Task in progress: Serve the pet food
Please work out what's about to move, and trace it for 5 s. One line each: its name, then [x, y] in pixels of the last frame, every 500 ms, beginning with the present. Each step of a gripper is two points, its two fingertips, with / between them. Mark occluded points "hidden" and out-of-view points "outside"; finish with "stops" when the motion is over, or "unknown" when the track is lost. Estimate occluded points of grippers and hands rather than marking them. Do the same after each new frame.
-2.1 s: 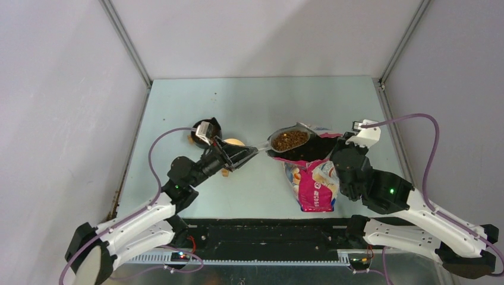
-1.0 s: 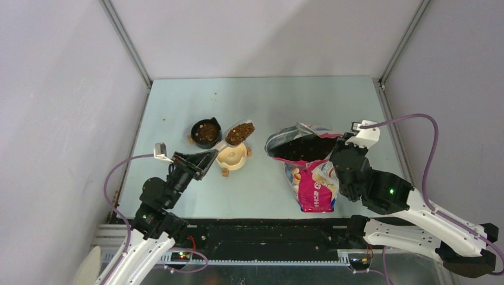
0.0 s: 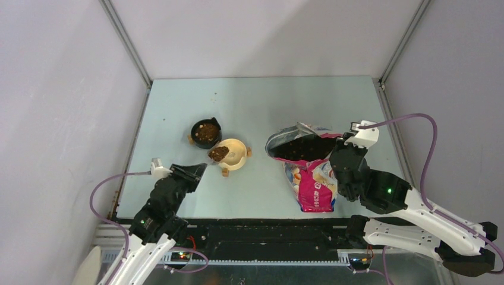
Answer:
clear plastic scoop: [217, 156] [216, 157] [215, 156] [208, 156] [214, 152] [229, 139] [265, 130] [280, 137] [287, 141] [296, 142] hidden
robot's left gripper: [203, 167]/[205, 164] [203, 167]/[205, 164] [204, 163]/[206, 160] [199, 162]/[202, 159] [203, 157]/[207, 154] [212, 145]/[216, 144] [244, 139]/[246, 138] [257, 132]/[261, 131] [269, 139]/[274, 138] [278, 142]/[284, 142] [284, 144]/[290, 144]

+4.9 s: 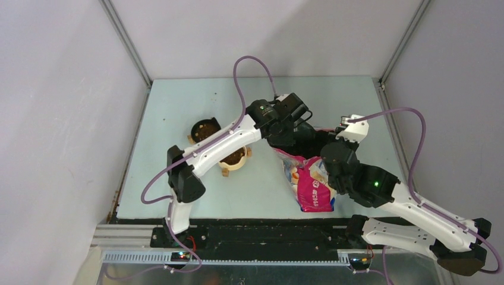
clear plastic scoop: hidden hidden hidden [307, 147] [299, 149] [289, 149] [292, 143] [295, 140] [295, 140] [289, 137] [278, 131]
robot's left gripper: [282, 144]/[288, 144] [287, 150]/[292, 150] [296, 154]/[301, 154] [289, 149]/[292, 148] [275, 153]/[279, 152] [264, 153]/[267, 152] [267, 147]/[269, 146] [272, 145]/[273, 143] [269, 148]/[270, 147] [262, 146]/[261, 145] [255, 141]/[254, 140]

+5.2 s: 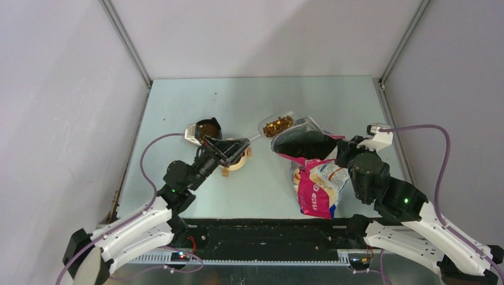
clear plastic scoop: [273, 128] [240, 127] [219, 137] [218, 151] [219, 157] [219, 155] [218, 155] [214, 156] [209, 154] [211, 150] [209, 146]
robot's left gripper: [248, 140]/[247, 138] [214, 141]/[213, 139] [204, 153]/[204, 151] [205, 165]/[206, 162] [206, 168]/[207, 165] [204, 164]/[206, 161] [204, 163]/[207, 159] [201, 162]/[204, 159] [201, 161]/[204, 158] [212, 151]/[217, 149] [208, 149]/[212, 147]

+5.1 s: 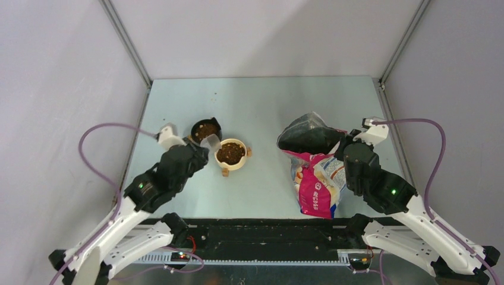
clear plastic scoop: [209, 145] [199, 162] [200, 168] [202, 171] [203, 174] [203, 174] [203, 174] [203, 175] [198, 179] [189, 183] [182, 187]
pink and blue cat food bag: [313, 163] [313, 163] [313, 163] [313, 163] [314, 163] [314, 163] [314, 164] [307, 165] [299, 156] [296, 148] [295, 146]
cream pet bowl on wooden stand: [232, 155] [232, 155] [232, 155] [232, 155] [232, 155] [232, 155] [232, 155] [231, 155] [225, 158] [221, 161] [221, 161]
robot's left gripper: [202, 151]/[207, 149] [192, 172]/[193, 168] [195, 179]/[199, 171] [193, 191]/[199, 171] [176, 180]/[183, 159] [231, 124]/[251, 120] [296, 139]/[301, 141] [288, 162]/[288, 162] [287, 161]/[287, 161] [285, 147]/[285, 147] [283, 146]/[283, 146]
robot's right gripper: [343, 136]/[343, 136] [342, 135]/[342, 135] [342, 135]/[342, 135] [342, 135]/[342, 135] [342, 136]/[342, 136] [339, 136]/[339, 136] [338, 136]/[338, 136] [315, 130]/[315, 130] [275, 124]/[277, 123] [311, 136]/[333, 128] [307, 159]/[328, 148]

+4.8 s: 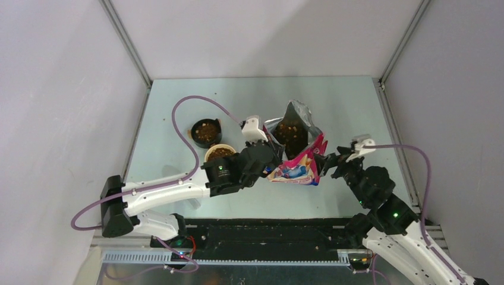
pink and blue cat food bag: [295, 146] [294, 146] [291, 147] [289, 148] [287, 149] [290, 148] [291, 154] [290, 156] [291, 160] [293, 166] [293, 168]
robot's left gripper: [283, 146]/[283, 146] [277, 143]/[285, 142] [242, 129]/[265, 139] [249, 128]/[263, 148] [271, 134]/[272, 136] [267, 141]/[267, 141] [267, 158]/[267, 158] [265, 160]/[265, 160] [250, 146]/[250, 146] [248, 139]/[248, 139] [249, 141]/[249, 141]
robot's right gripper: [314, 153]/[336, 147] [304, 155]/[323, 140] [313, 144]/[313, 144] [314, 142]/[314, 142] [314, 142]/[314, 142] [325, 134]/[325, 134] [326, 139]/[327, 137] [316, 143]/[318, 136] [322, 135]/[322, 135] [329, 144]/[329, 144] [330, 148]/[330, 148]

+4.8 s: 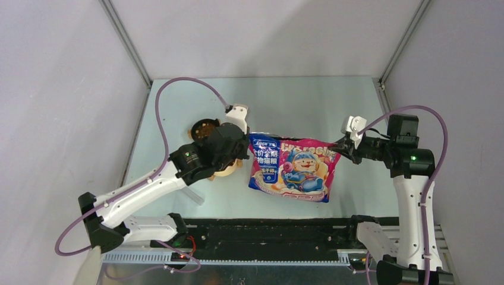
robot's left gripper: [248, 140]/[248, 140] [239, 133]/[260, 147] [271, 130]/[281, 157] [274, 144]/[274, 144] [271, 149]/[271, 149] [267, 154]/[267, 154] stops
robot's right gripper: [330, 145]/[330, 145] [329, 150]/[329, 150] [329, 148]/[329, 148] [330, 146]/[330, 146] [333, 138]/[333, 138] [321, 147]/[322, 135] [301, 155]/[300, 145] [303, 150]/[302, 143] [312, 147]/[312, 144] [324, 143]/[324, 143] [330, 140]/[330, 140]

